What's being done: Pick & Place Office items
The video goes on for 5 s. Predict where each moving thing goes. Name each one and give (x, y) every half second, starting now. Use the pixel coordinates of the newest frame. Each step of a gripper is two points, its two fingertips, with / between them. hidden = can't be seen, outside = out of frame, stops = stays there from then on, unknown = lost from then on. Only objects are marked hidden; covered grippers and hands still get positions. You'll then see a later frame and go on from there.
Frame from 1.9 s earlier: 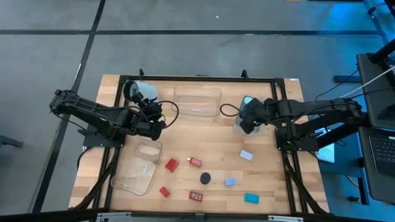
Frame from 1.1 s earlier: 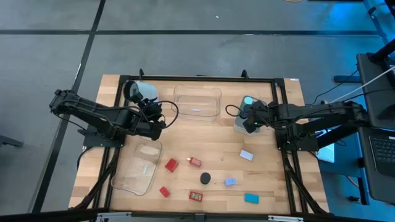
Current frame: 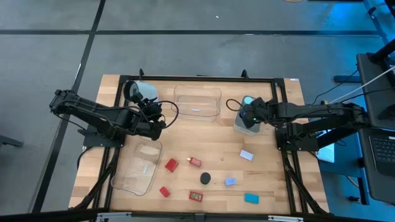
robot's left gripper: (157, 98)/(161, 103) (158, 100)/(162, 105) (158, 102)/(162, 106) (160, 107)/(164, 112) (164, 114)/(167, 121) (164, 115)/(167, 121) (164, 117)/(167, 123) stops
robot's right gripper: (247, 114)/(258, 107) (235, 111)/(245, 104) (221, 141)/(224, 129) (218, 145)/(221, 133) (212, 159)/(212, 144) (206, 173)/(204, 157) (206, 181)/(203, 165) (204, 182)/(201, 166) (206, 185)/(202, 169) (204, 184)/(202, 168) (203, 179)/(202, 170)

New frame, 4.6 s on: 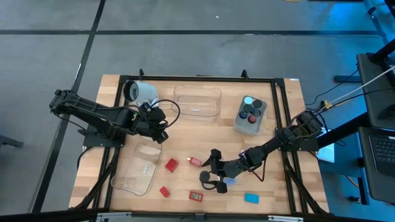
round black-lidded jar: (204, 177) (203, 174) (205, 164) (220, 141) (238, 122) (245, 115) (247, 114) (246, 116) stops
robot's right gripper: (203, 182)/(202, 166) (203, 179)/(202, 170) (204, 175)/(203, 168) (217, 143)/(219, 136) (236, 124)/(241, 119) (245, 117)/(251, 114) (243, 118)/(248, 115) (242, 119)/(248, 116) (241, 120)/(246, 117) stops

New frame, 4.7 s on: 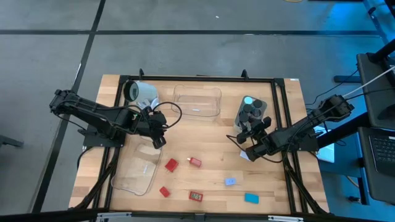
pale lavender eraser: (246, 155) (246, 155) (246, 155) (246, 155) (246, 155) (246, 155) (246, 155) hidden hidden (225, 142) (213, 113)
robot's left gripper: (164, 124)/(167, 130) (164, 124)/(166, 130) (164, 124)/(167, 130) (164, 124)/(167, 130) (166, 123)/(169, 129) (171, 123)/(174, 129) (172, 122)/(175, 128) (172, 122)/(175, 128) (172, 122)/(175, 128) (172, 121)/(175, 127) (173, 119)/(176, 124)
robot's right gripper: (240, 121)/(246, 117) (238, 122)/(246, 116) (224, 140)/(231, 130) (232, 163)/(236, 153) (242, 166)/(247, 156) (245, 164)/(249, 154) (245, 159)/(249, 149) (244, 158)/(249, 148) (245, 156)/(247, 151) (229, 148)/(232, 143) (211, 116)/(215, 111)

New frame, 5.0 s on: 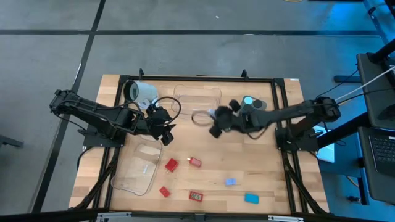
pale lavender eraser: (213, 113) (203, 102) (202, 102) (202, 103) (202, 105) (202, 109) stops
robot's right gripper: (211, 116)/(215, 111) (201, 104)/(205, 101) (200, 105)/(204, 102) (200, 106)/(204, 102) (200, 106)/(204, 102) (199, 106)/(205, 100) (211, 128)/(214, 121) (228, 170)/(228, 161) (242, 194)/(243, 181) (250, 202)/(251, 189) (249, 203)/(249, 190)

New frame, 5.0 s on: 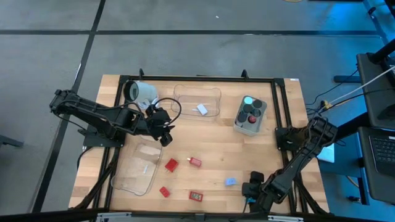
teal eraser: (251, 198) hidden (237, 168) (220, 122) (200, 97) (191, 102) hidden hidden hidden (191, 105) (191, 105)
robot's left gripper: (172, 120)/(175, 126) (172, 120)/(175, 126) (172, 114)/(176, 120) (170, 106)/(174, 112) (172, 118)/(175, 124) (171, 120)/(173, 127) stops
robot's right gripper: (249, 203)/(249, 190) (247, 197)/(246, 190) (240, 182)/(240, 175) (220, 122)/(224, 116) (196, 94)/(200, 90) (189, 101)/(194, 100) (188, 100)/(193, 99) (188, 101)/(194, 100) (188, 102)/(194, 100) (187, 103)/(194, 99) (206, 118)/(211, 110)

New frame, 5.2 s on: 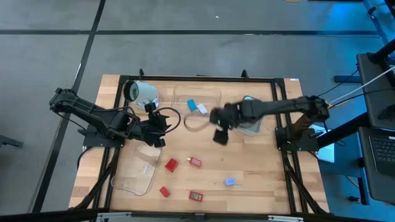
small red labelled box: (196, 196) (196, 196) (196, 196) (196, 196) (196, 196) (196, 196) (196, 196) (195, 196) (192, 190) (187, 158) (192, 115)
robot's left gripper: (170, 117)/(171, 124) (175, 128)/(176, 135) (192, 169)/(188, 179) (196, 185)/(192, 195) (197, 192)/(193, 202) (197, 190)/(193, 200) (196, 193)/(192, 203) (200, 193)/(196, 202) (193, 192)/(191, 199) (186, 152)/(186, 159) (193, 101)/(195, 106)
robot's right gripper: (216, 132)/(219, 122) (222, 154)/(224, 143) (229, 159)/(231, 147) (229, 160)/(231, 148) (229, 160)/(231, 148) (229, 159)/(231, 148) (228, 160)/(232, 149) (226, 163)/(231, 152) (227, 166)/(232, 155) (227, 165)/(232, 155) (226, 162)/(229, 150)

